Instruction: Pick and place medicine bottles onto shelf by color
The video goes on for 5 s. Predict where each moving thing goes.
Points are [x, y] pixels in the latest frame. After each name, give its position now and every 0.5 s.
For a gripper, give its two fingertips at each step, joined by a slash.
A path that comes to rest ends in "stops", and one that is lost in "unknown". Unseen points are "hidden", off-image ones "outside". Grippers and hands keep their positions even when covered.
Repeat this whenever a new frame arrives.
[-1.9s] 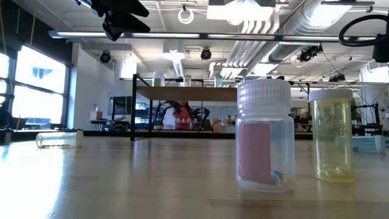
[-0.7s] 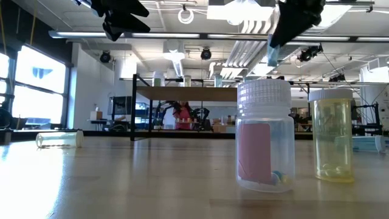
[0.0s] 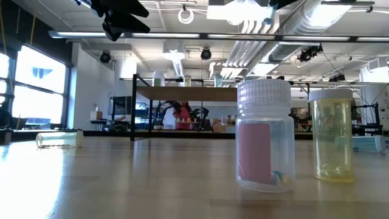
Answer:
small blue medicine bottle: [268, 12] [273, 23] [260, 53] [257, 64] [254, 74] [253, 81] stops
robot's right gripper: [271, 6]/[274, 9] [271, 20]/[275, 22] [257, 52]/[262, 54] [250, 71]/[254, 72] [249, 77]/[253, 78] stops

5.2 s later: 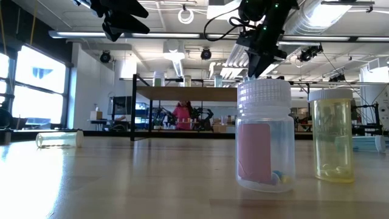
robot's left gripper: [149, 31]/[148, 18] [149, 31]/[148, 18] [149, 31]/[148, 18] [149, 31]/[148, 18] [147, 33]/[146, 20] [126, 52]/[123, 40] [90, 84]/[84, 78] [66, 110]/[57, 111] [62, 123]/[56, 129] [62, 131]/[56, 138] [63, 138]/[55, 147]
robot's right gripper: [250, 77]/[254, 78] [252, 78]/[256, 79] [250, 77]/[257, 79] [248, 72]/[255, 74] [252, 58]/[258, 60] [265, 40]/[269, 45] [267, 32]/[271, 38] [259, 41]/[262, 46] [258, 46]/[261, 50] stops

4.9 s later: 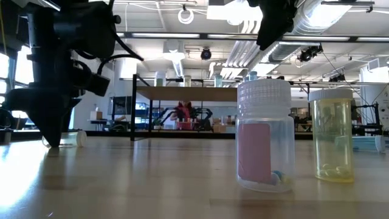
pale yellow medicine bottle: [64, 139] [65, 139] [94, 120] [125, 81] [149, 46] [159, 35] [160, 34] [161, 33] [161, 33] [162, 33] [169, 42]
robot's left gripper: [63, 137]/[55, 146] [61, 142]/[56, 146] [91, 133]/[87, 135] [128, 95]/[125, 92] [155, 56]/[153, 53] [165, 41]/[165, 38] [165, 41]/[165, 39] [165, 41]/[165, 38] [165, 40]/[165, 37] [165, 41]/[165, 37] [164, 38]/[164, 28]
robot's right gripper: [258, 46]/[261, 50] [258, 46]/[261, 50] [258, 46]/[261, 50] [248, 39]/[251, 45] outside/[213, 5] outside/[193, 3] [165, 7]/[167, 16] [159, 16]/[161, 25] [159, 18]/[161, 23] [160, 19]/[161, 24] [162, 23]/[164, 28]

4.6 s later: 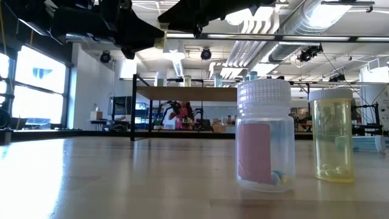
pale yellow medicine bottle: [162, 33] [171, 44] [180, 55] [186, 64] [186, 71] [187, 78] stops
robot's left gripper: [165, 42]/[165, 36] [162, 37]/[162, 26] [156, 33]/[156, 22] [156, 34]/[156, 23] [156, 34]/[156, 24] [156, 34]/[156, 24] [156, 34]/[156, 24] [156, 34]/[156, 24] [156, 35]/[156, 25] [156, 38]/[155, 28] [156, 32]/[153, 20]
robot's right gripper: [160, 19]/[161, 24] [163, 24]/[165, 28] [176, 39]/[178, 42] [181, 63]/[184, 65] [183, 70]/[186, 73] [183, 71]/[186, 74] [182, 71]/[187, 74] [181, 70]/[186, 74] [184, 61]/[188, 65] [194, 54]/[198, 58] [220, 32]/[220, 38]

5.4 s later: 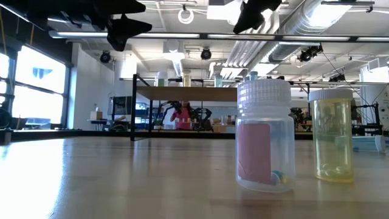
robot's left gripper: [152, 27]/[146, 10] [121, 39]/[110, 22] [61, 32]/outside outside outside outside outside outside outside outside outside
robot's right gripper: [240, 23]/[236, 33] [249, 46]/[246, 52] [240, 34]/[237, 41] stops

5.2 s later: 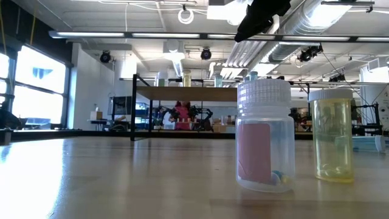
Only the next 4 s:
teal medicine bottle: hidden hidden [109, 68] [144, 46] [188, 18] [206, 8] stops
robot's left gripper: outside outside [97, 69]/[83, 66] [168, 47]/[161, 46] [197, 17]/[194, 16] [203, 5]/[202, 2] stops
robot's right gripper: [239, 33]/[237, 41] [242, 6]/[238, 18] outside/[239, 9] outside/[231, 2] outside outside/[214, 2] [208, 3]/[205, 19] [206, 6]/[205, 14] [207, 7]/[206, 14]

